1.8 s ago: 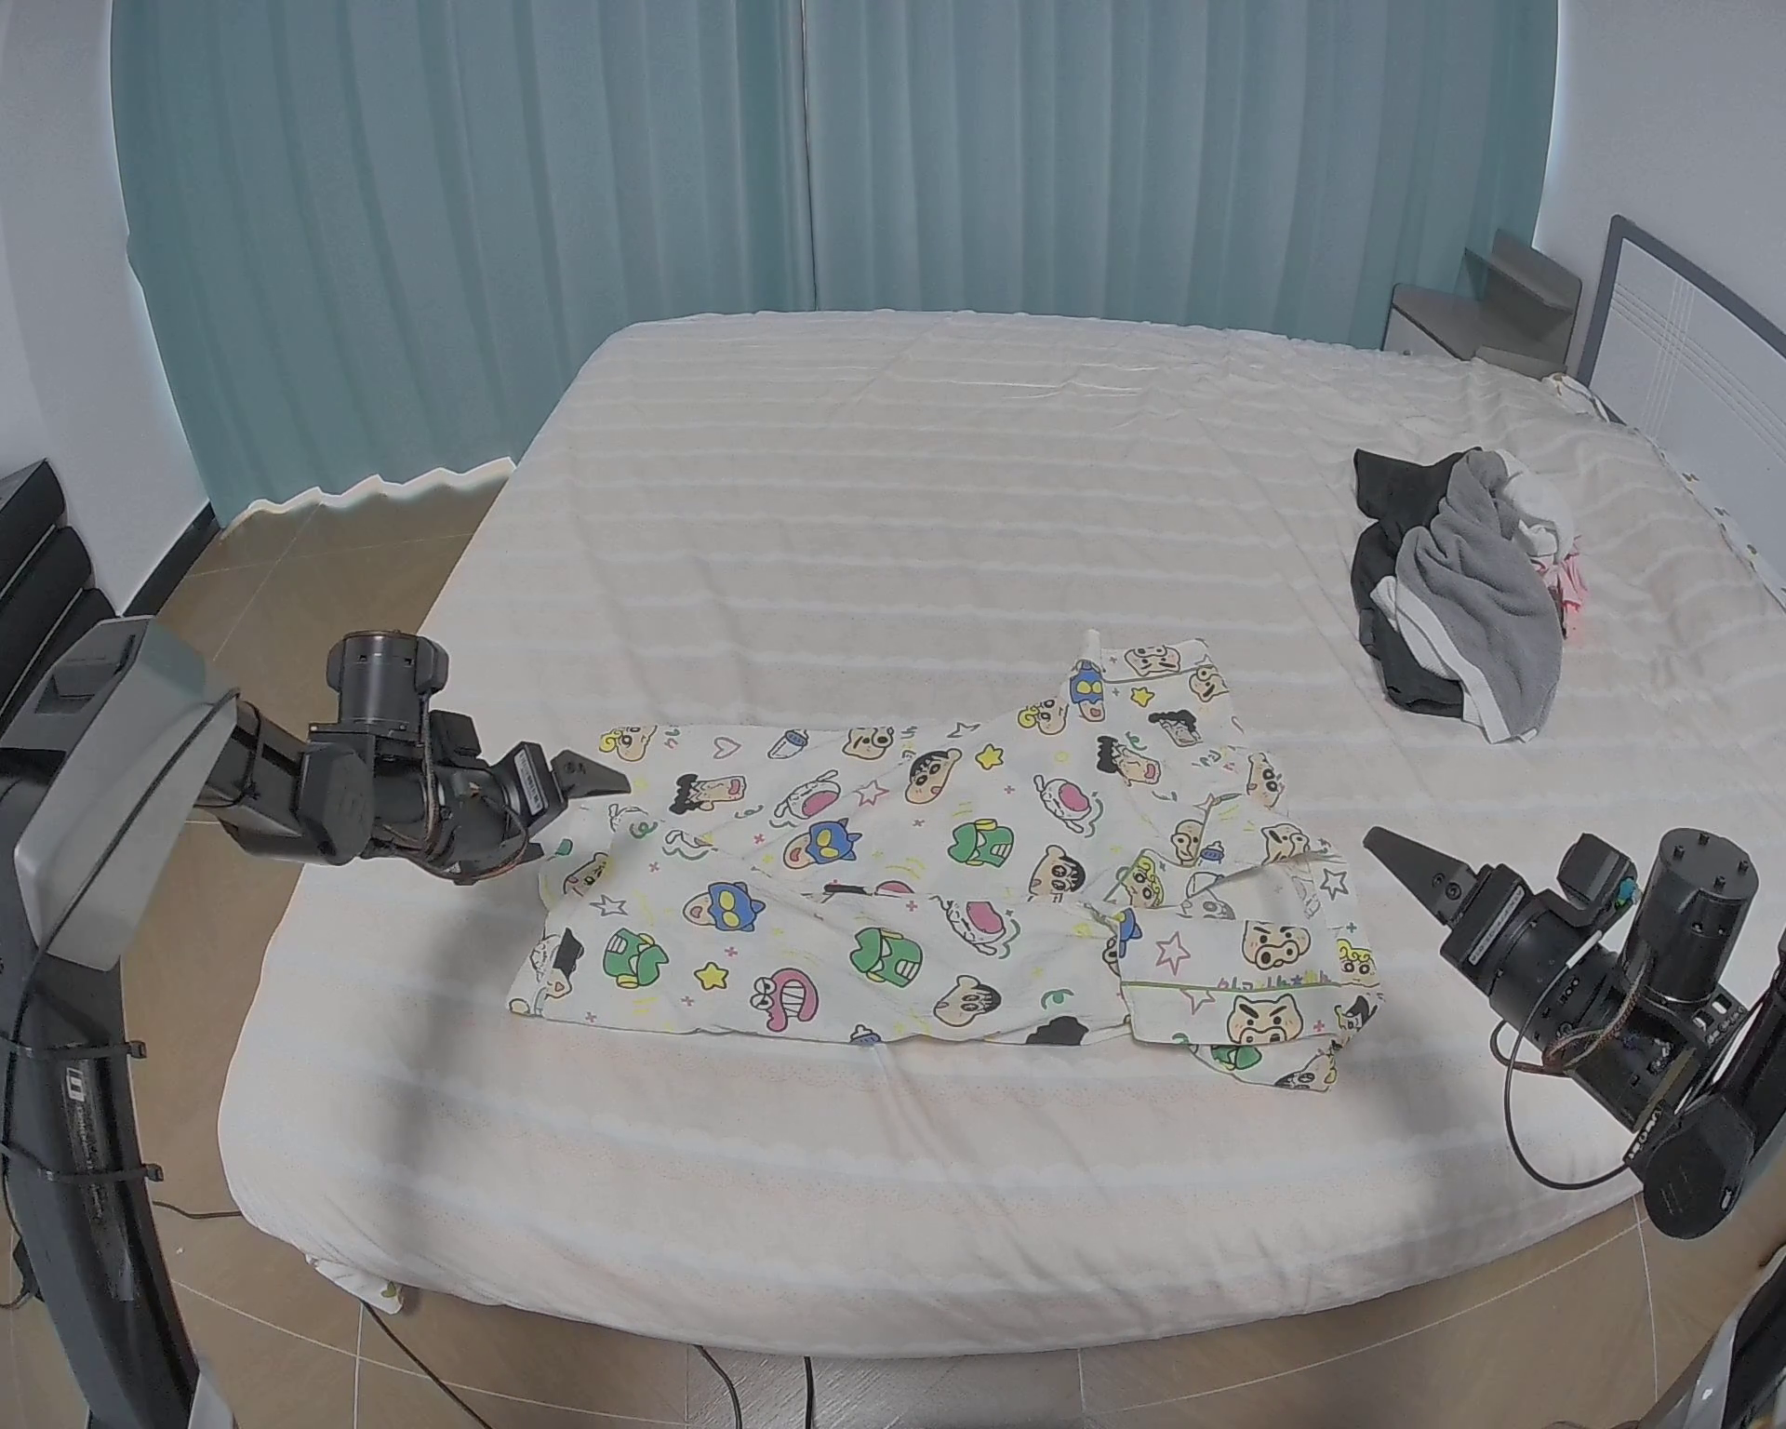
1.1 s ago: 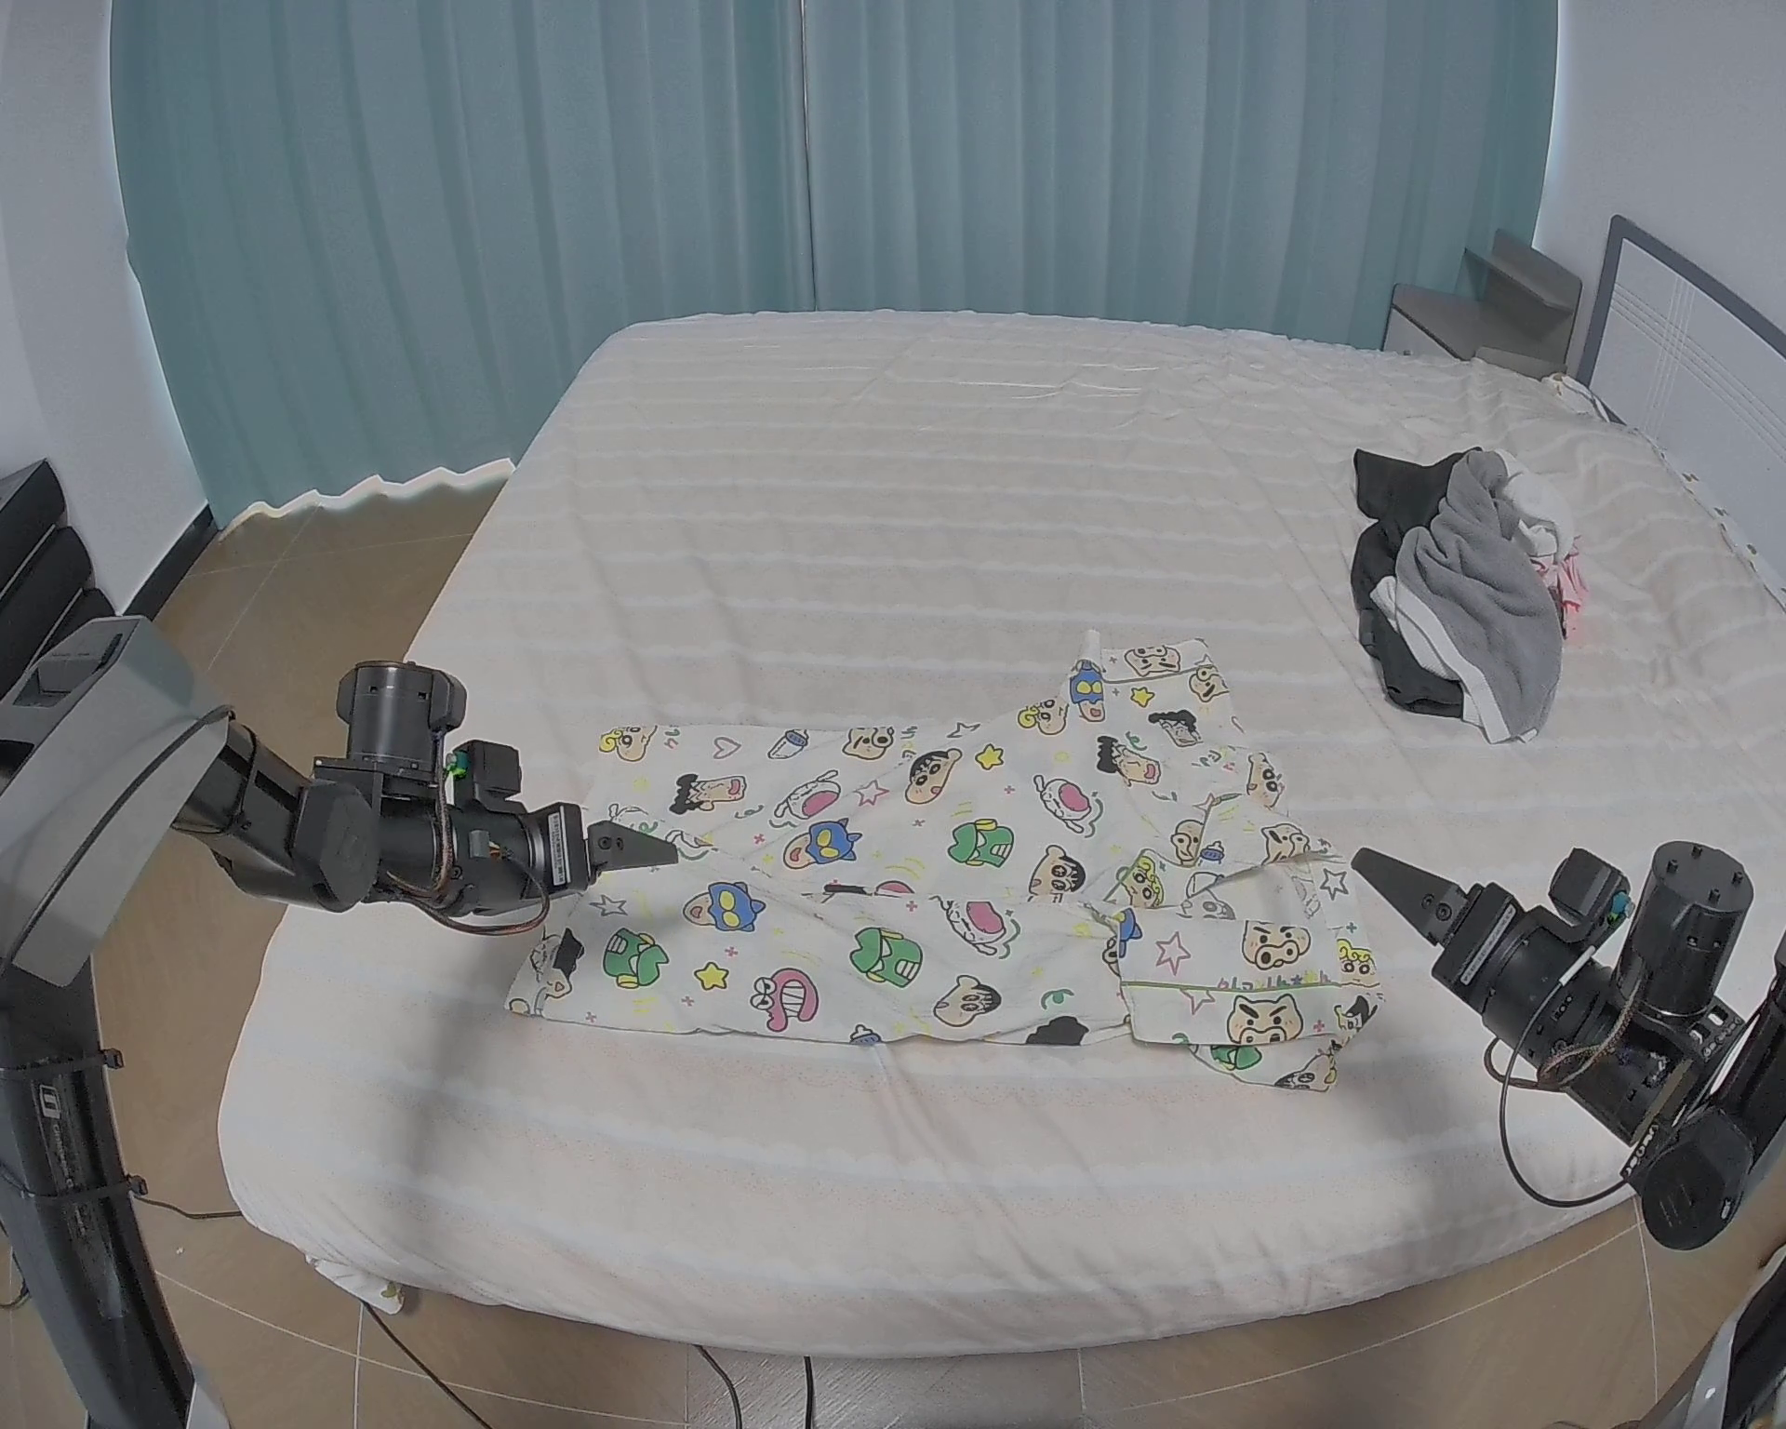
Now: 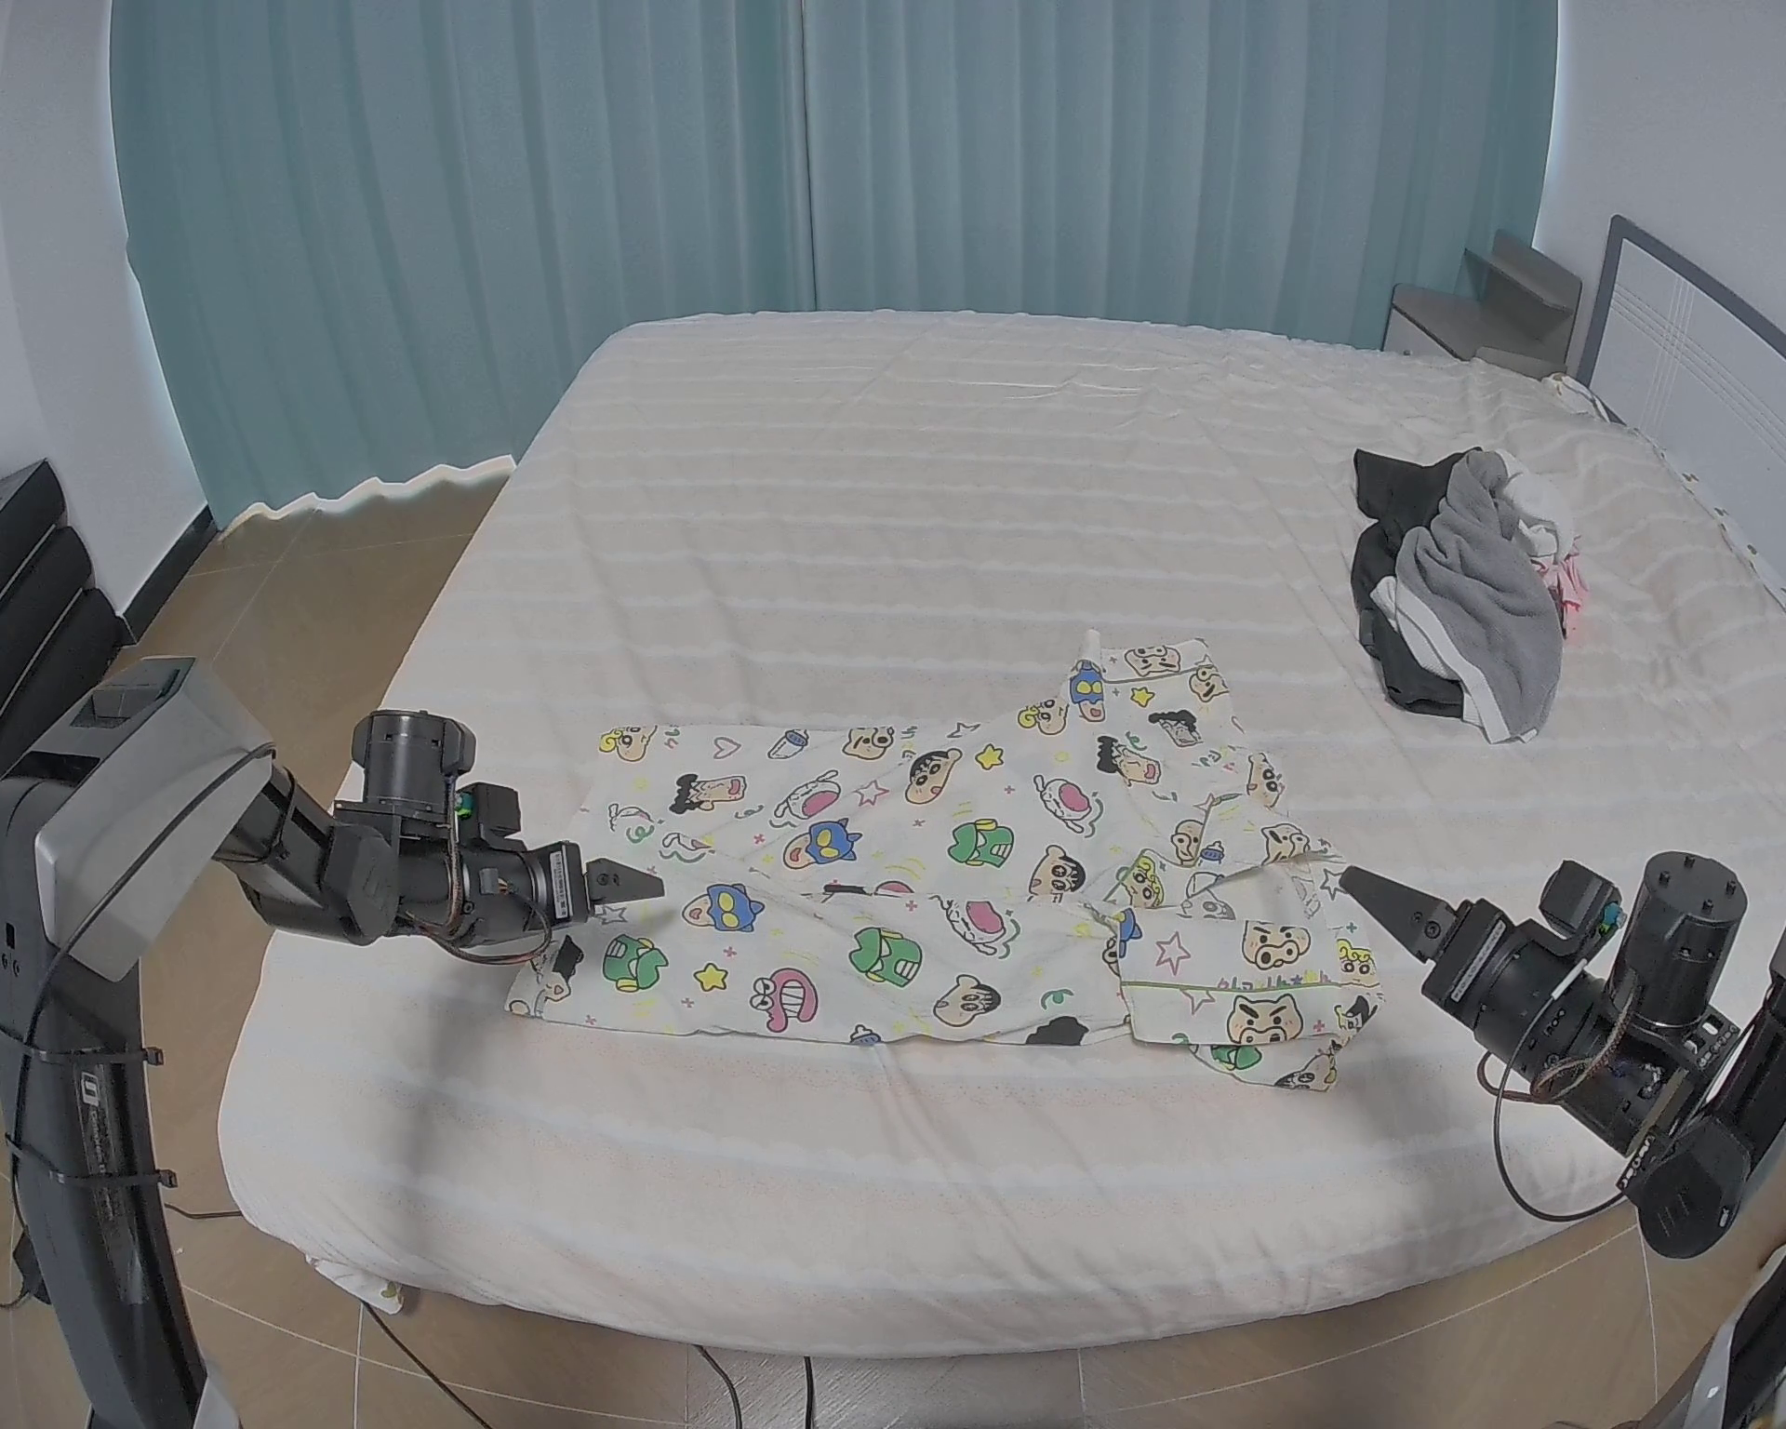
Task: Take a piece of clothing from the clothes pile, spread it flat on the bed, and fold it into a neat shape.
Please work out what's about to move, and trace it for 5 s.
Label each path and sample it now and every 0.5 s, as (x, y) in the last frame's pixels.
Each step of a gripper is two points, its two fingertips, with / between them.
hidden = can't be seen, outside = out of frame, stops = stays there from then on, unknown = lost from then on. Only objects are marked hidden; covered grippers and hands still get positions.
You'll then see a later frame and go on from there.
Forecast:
robot's left gripper: (560, 904)/(649, 881) (571, 904)/(660, 881) (594, 911)/(685, 890) (612, 918)/(616, 917) (574, 948)/(578, 947) (555, 969)/(560, 968) (540, 990)/(570, 982) (490, 970)/(578, 914) (498, 982)/(555, 891) (509, 1033)/(561, 943) (510, 1054)/(562, 966)
robot's right gripper: (1354, 861)/(1418, 917) (1348, 869)/(1413, 924) (1342, 874)/(1408, 927) (1339, 877)/(1405, 930) (1336, 881)/(1403, 934) (1333, 886)/(1401, 939) (1331, 892)/(1399, 944) (1313, 865)/(1391, 905) (1242, 901)/(1326, 924) (1197, 913)/(1278, 931) (1232, 918)/(1236, 919)

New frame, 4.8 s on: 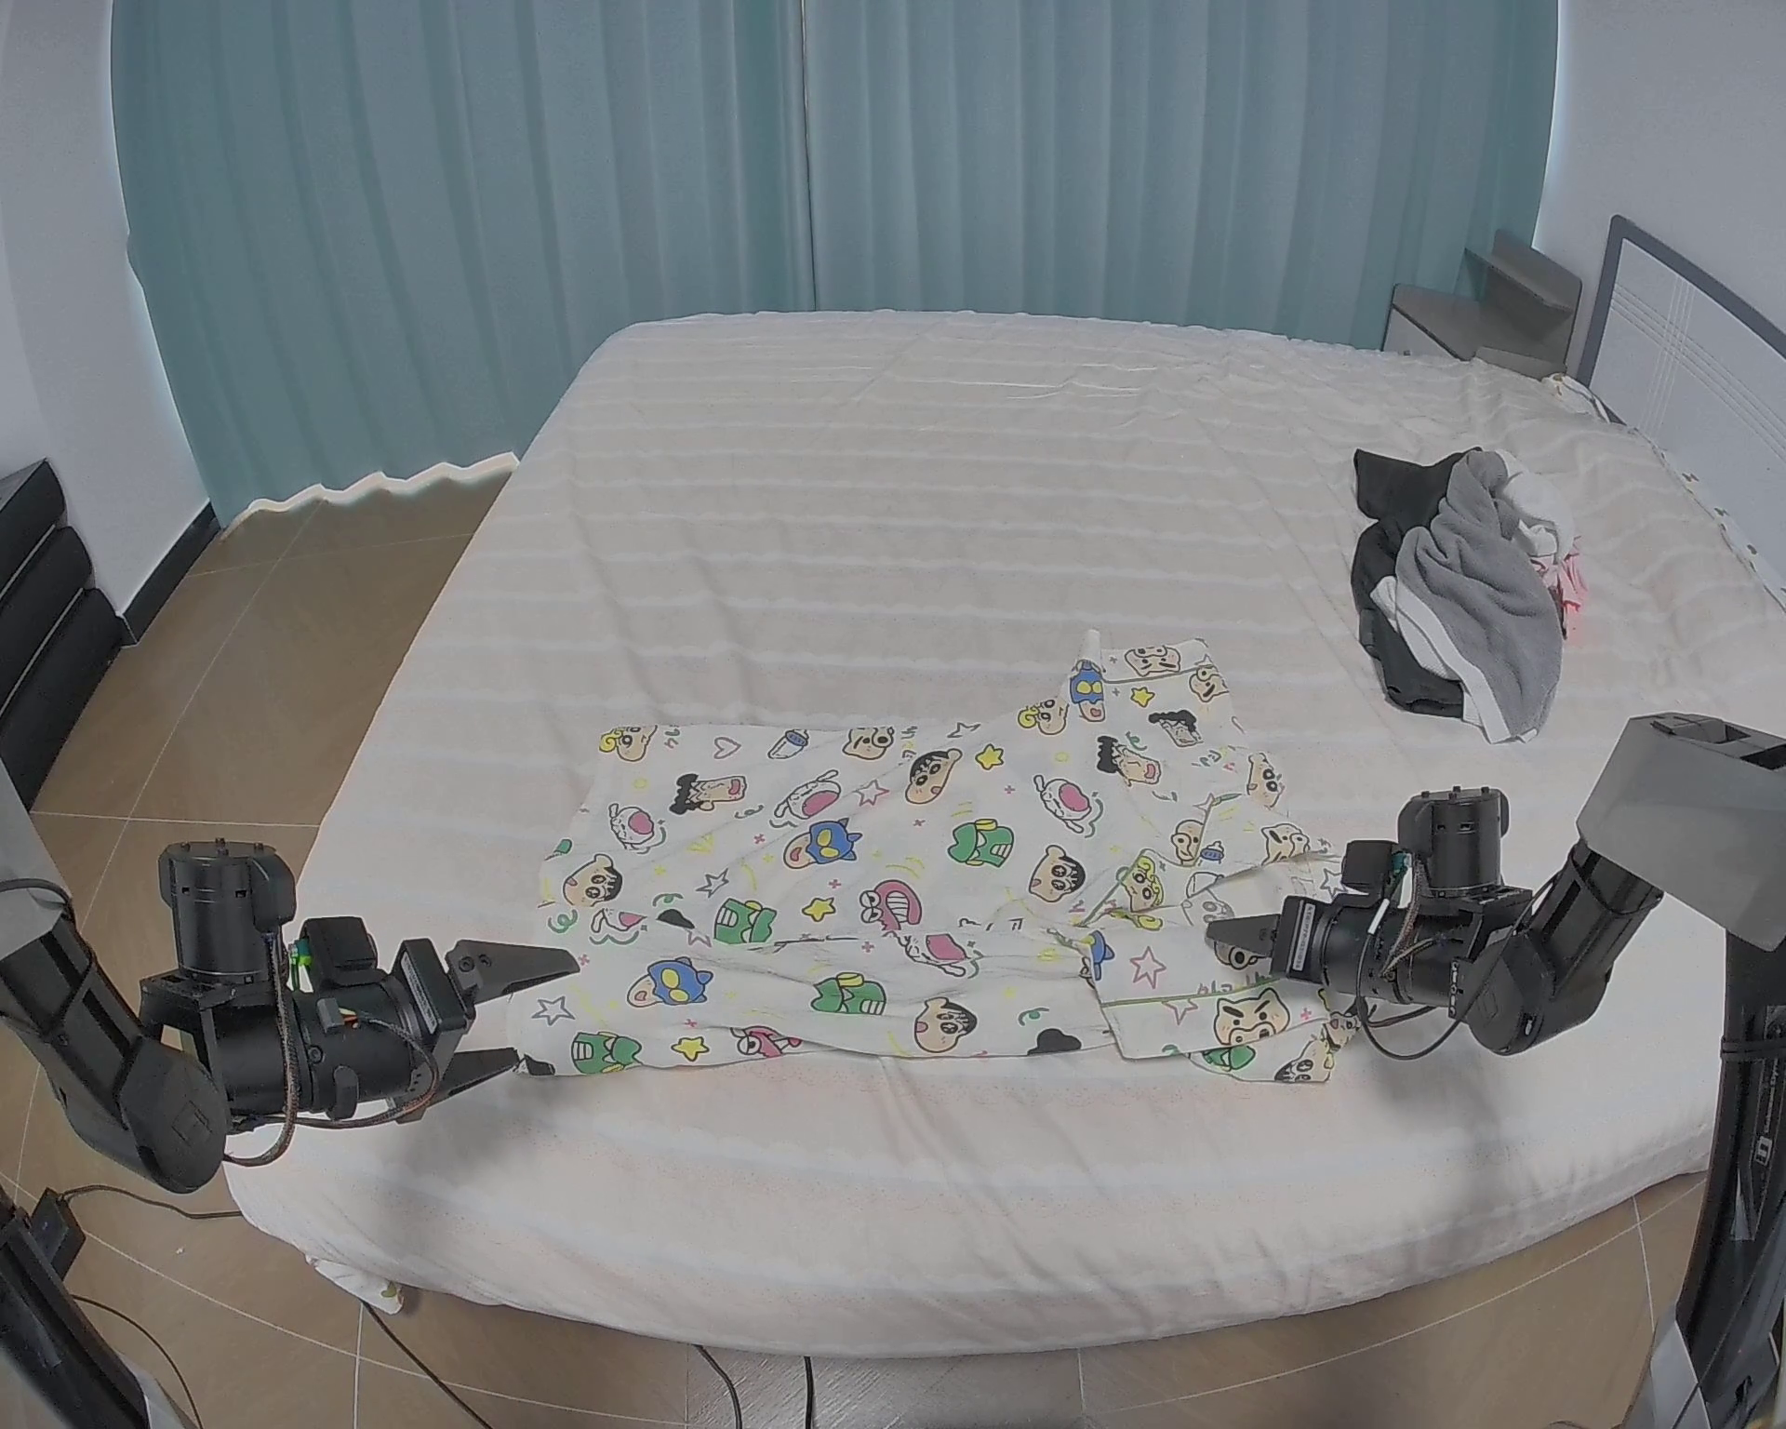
white cartoon-print pajama shirt: (954, 890) (954, 888) (954, 882) (954, 885) (954, 888) (958, 977) (960, 1039) (960, 1058) stops
robot's left gripper: (510, 1048)/(562, 960) (510, 1057)/(563, 969) (509, 1057)/(562, 968) (509, 1055)/(562, 967) (512, 1043)/(561, 951) (511, 1042)/(560, 951) (507, 1033)/(557, 944) (506, 946)/(567, 863) (540, 888)/(630, 850) (566, 892)/(656, 858) (548, 906)/(641, 880)
robot's right gripper: (1209, 915)/(1258, 927) (1247, 889)/(1251, 890) (1266, 847)/(1269, 848) (1253, 862)/(1280, 871) (1305, 795)/(1389, 830) (1335, 821)/(1419, 863) (1333, 815)/(1419, 856) (1321, 823)/(1408, 862) (1304, 839)/(1393, 875) (1292, 852)/(1382, 886) (1291, 854)/(1381, 888)

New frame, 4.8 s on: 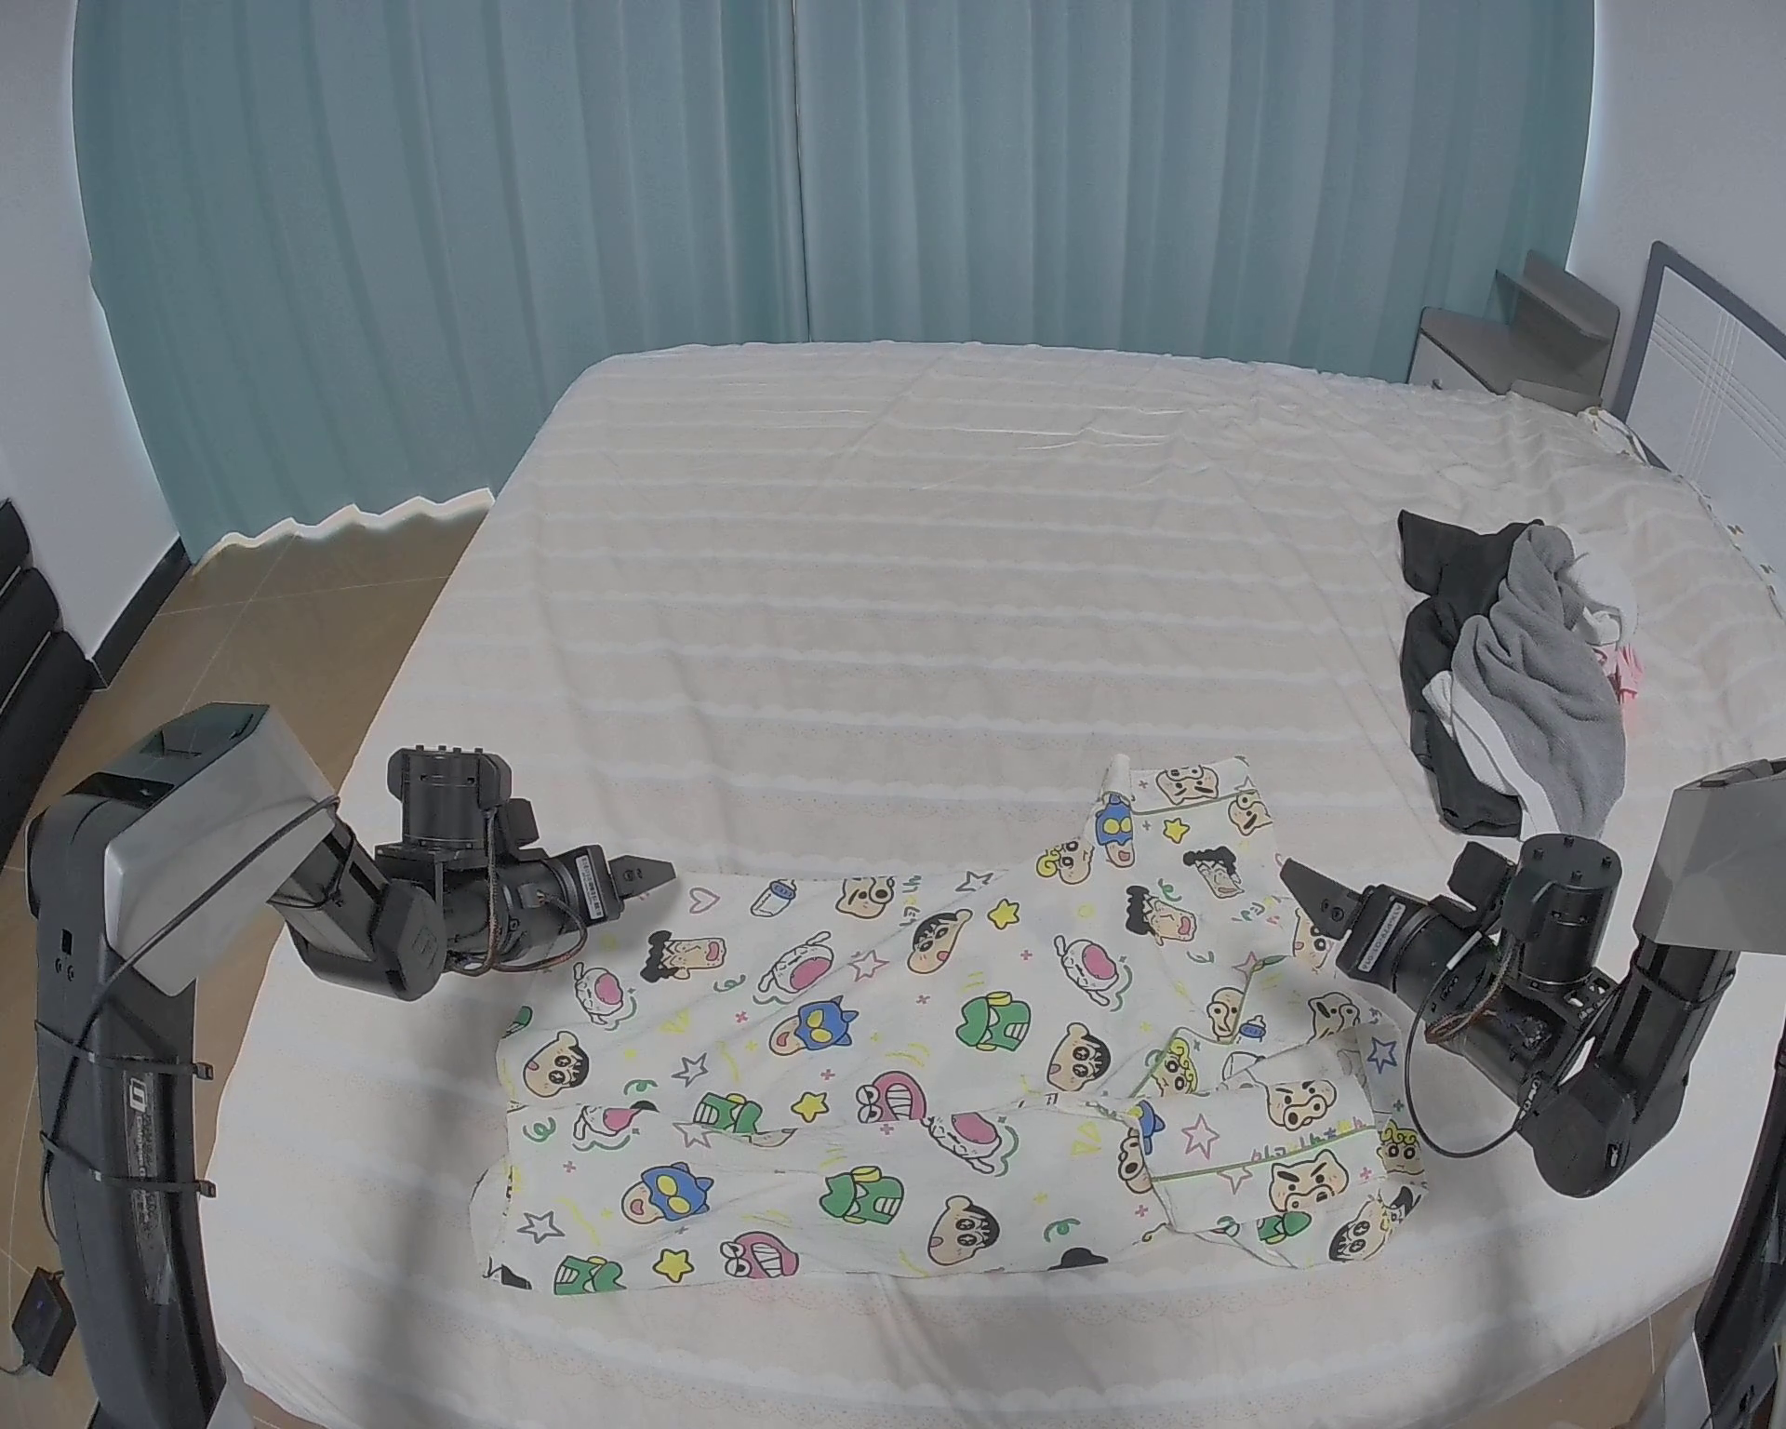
robot's left gripper: (566, 894)/(657, 864) (547, 902)/(640, 877) (614, 896)/(619, 895) (579, 857)/(583, 856) (565, 834)/(570, 833) (572, 840)/(577, 838) (576, 846)/(581, 845) (564, 828)/(569, 826) (555, 804)/(559, 802) (554, 811)/(559, 809) (550, 821)/(555, 819)
robot's right gripper: (1291, 853)/(1381, 887) (1286, 861)/(1377, 894) (1275, 826)/(1363, 862) (1222, 767)/(1310, 807) (1164, 803)/(1251, 834) (1137, 802)/(1226, 832) (1197, 821)/(1201, 822) (1221, 765)/(1225, 766) (1231, 734)/(1235, 735) (1232, 749)/(1236, 751) (1237, 775)/(1241, 776)

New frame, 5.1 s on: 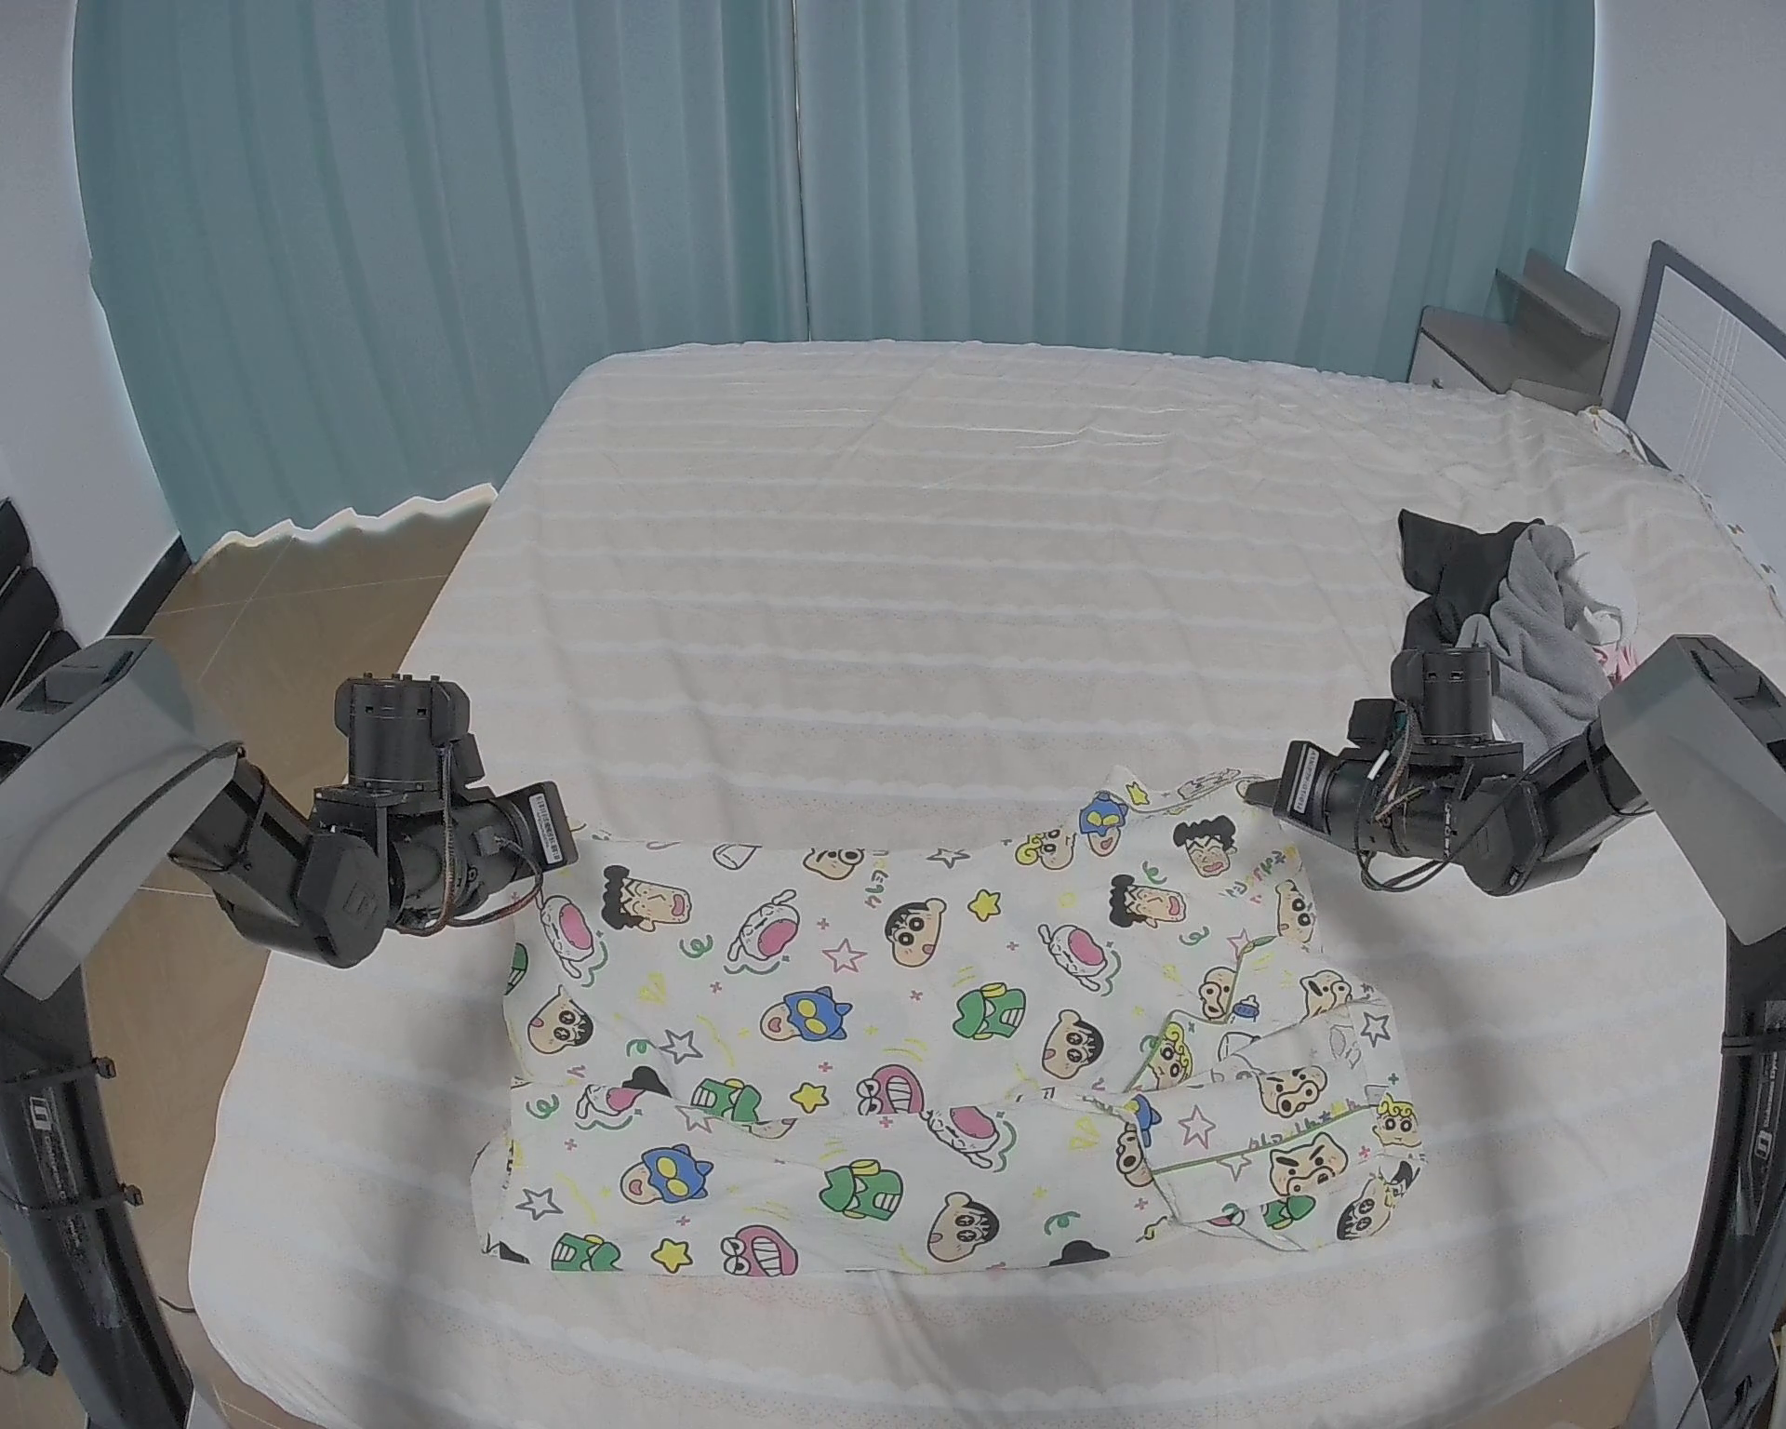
white cartoon-print pajama shirt: (949, 1041) (946, 1047) (946, 1046) (946, 1044) (949, 1047) (950, 1063) (952, 1097) (952, 1116) stops
robot's left gripper: (547, 823)/(552, 821) (545, 830)/(550, 829) (547, 831)/(552, 830) (545, 834)/(550, 832) (535, 826)/(540, 824) (520, 861)/(525, 860) (513, 938)/(518, 938) (521, 1010)/(526, 1010) (509, 1055)/(546, 1052) (452, 1059)/(556, 1021) (451, 1018)/(485, 890)
robot's right gripper: (1247, 779)/(1251, 781) (1235, 787)/(1276, 804) (1165, 789)/(1245, 818) (1218, 809)/(1222, 810) (1258, 809)/(1261, 810) (1284, 861)/(1288, 862) (1297, 933)/(1300, 933) (1299, 1021)/(1303, 1021) (1284, 1061)/(1326, 1056) (1325, 1017)/(1399, 1015) (1281, 922)/(1353, 958)

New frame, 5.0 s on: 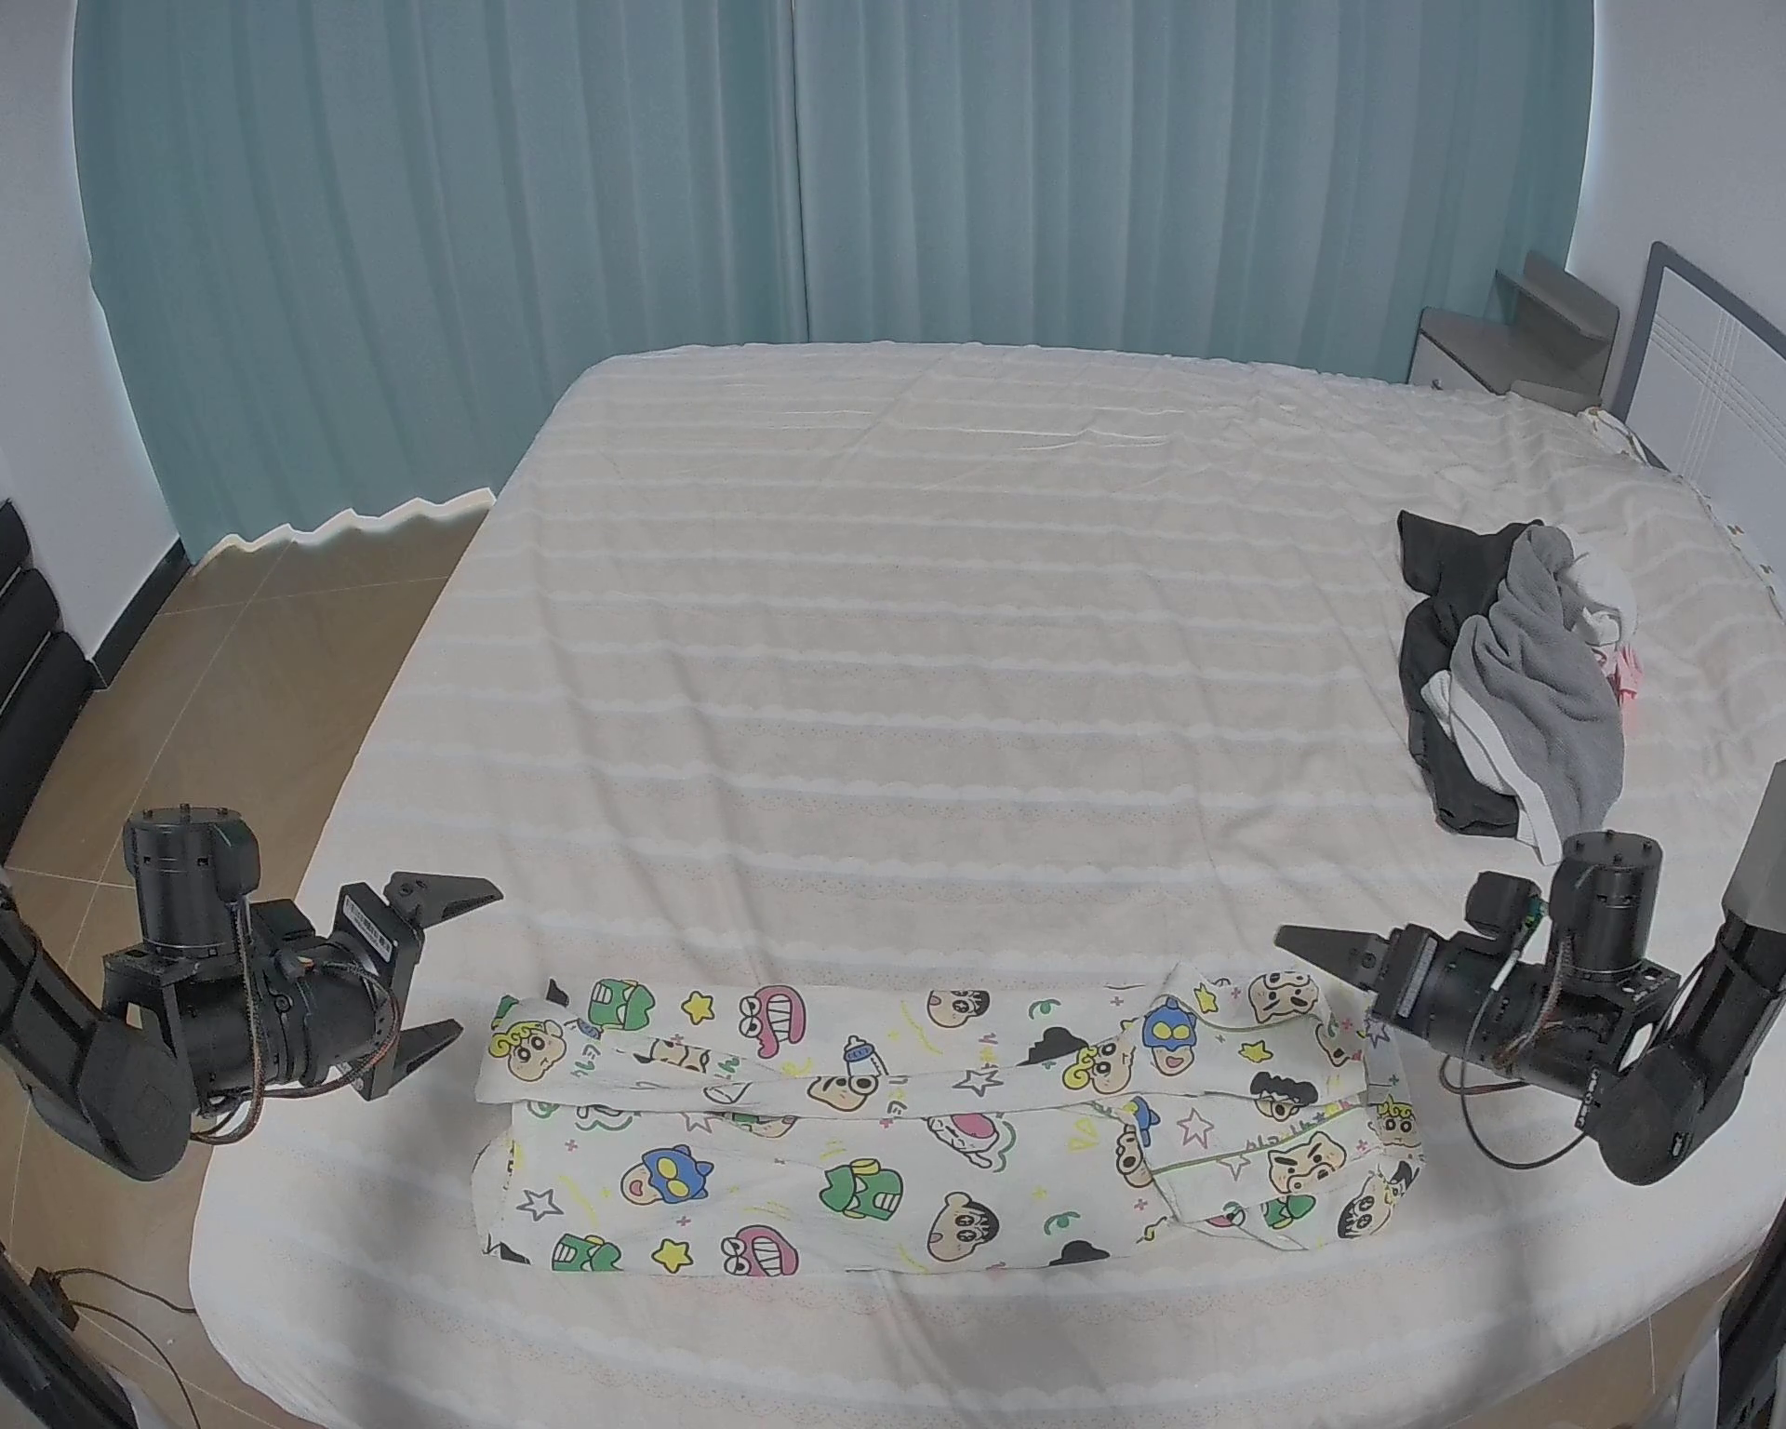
robot's left gripper: (451, 1018)/(485, 890) (462, 1058)/(468, 920) (468, 1081)/(477, 946) (469, 1085)/(479, 951) (469, 1085)/(480, 951) (469, 1085)/(480, 951) (468, 1084)/(478, 950) (465, 1078)/(476, 945) (446, 998)/(484, 871) (466, 1024)/(533, 920) (508, 1040)/(584, 945)
robot's right gripper: (1281, 922)/(1353, 958) (1159, 916)/(1235, 984) (1194, 926)/(1276, 990) (1224, 912)/(1303, 977) (1251, 914)/(1330, 976) (1203, 852)/(1301, 905) (1044, 911)/(1158, 947) (1025, 934)/(1133, 981) (1148, 898)/(1245, 960) (1223, 923)/(1306, 978) (1223, 952)/(1308, 1003)

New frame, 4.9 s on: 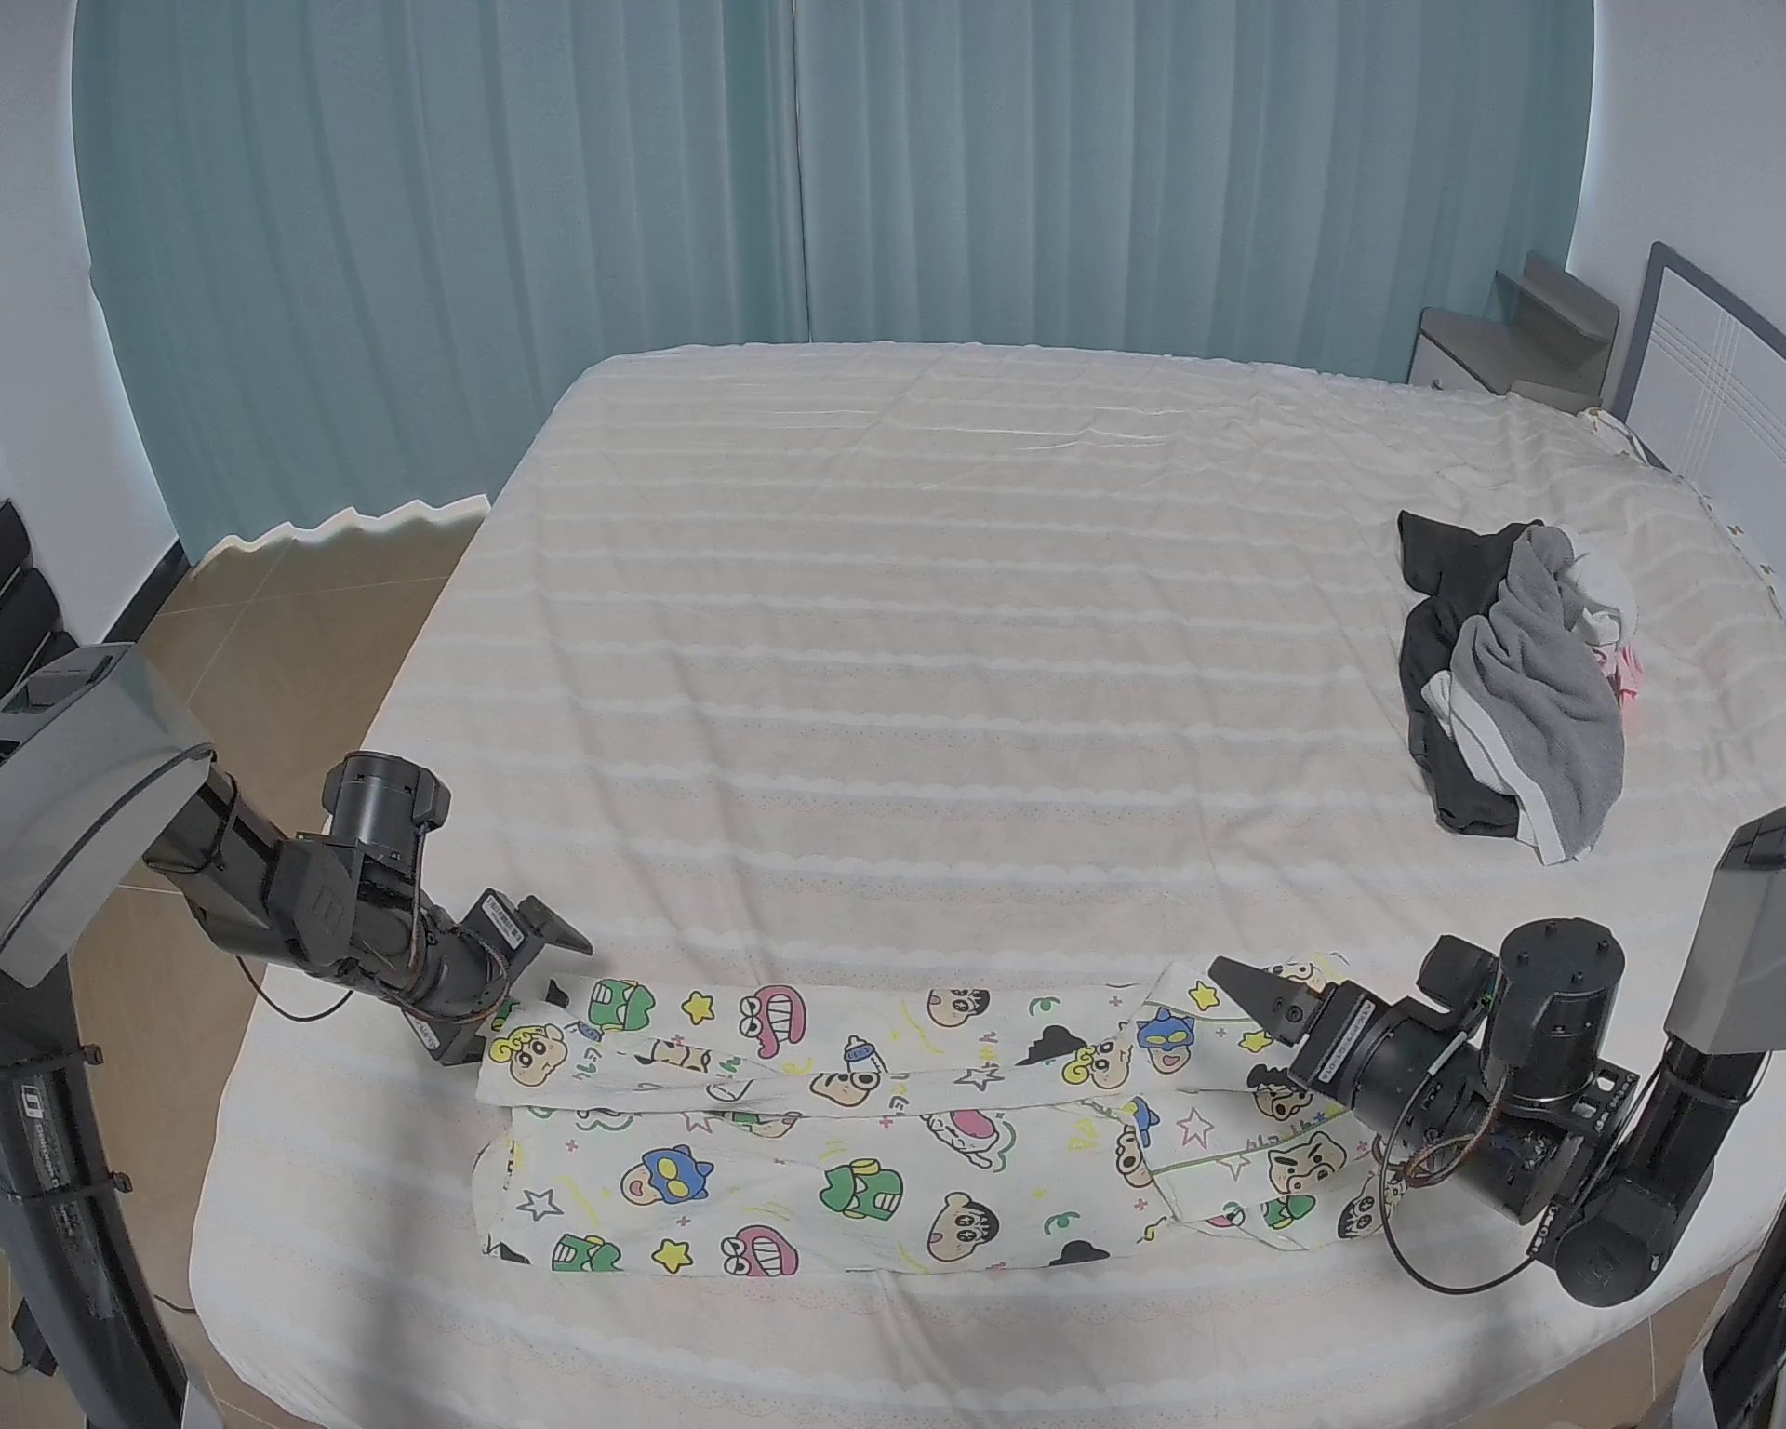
robot's left gripper: (502, 1040)/(576, 943) (553, 1001)/(560, 992) (540, 947)/(544, 942) (539, 947)/(543, 942) (535, 984)/(539, 979) (512, 1030)/(560, 971) (445, 988)/(513, 892) (532, 1006)/(607, 906) (499, 1059)/(578, 974) (504, 1017)/(582, 914) (562, 1126)/(657, 1040)

